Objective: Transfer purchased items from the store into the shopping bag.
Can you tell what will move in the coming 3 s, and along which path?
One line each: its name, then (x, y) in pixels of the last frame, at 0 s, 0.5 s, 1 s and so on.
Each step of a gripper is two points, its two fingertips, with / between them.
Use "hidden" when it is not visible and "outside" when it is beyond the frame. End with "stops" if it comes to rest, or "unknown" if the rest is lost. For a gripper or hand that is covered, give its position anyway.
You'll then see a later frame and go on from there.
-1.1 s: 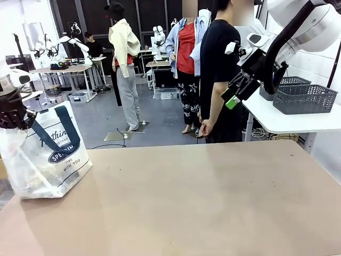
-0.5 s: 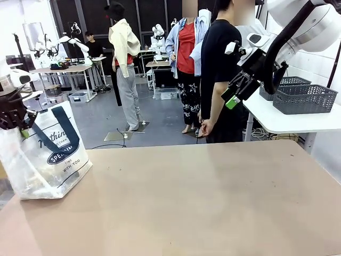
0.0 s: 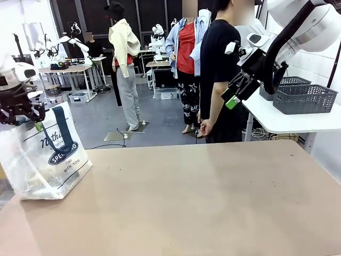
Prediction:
robot's left gripper: (38, 131)/(21, 132) (47, 118)/(18, 119) (51, 111)/(23, 110) (51, 112)/(23, 111) (51, 112)/(23, 111) (59, 111)/(35, 111) (69, 106)/(60, 106)

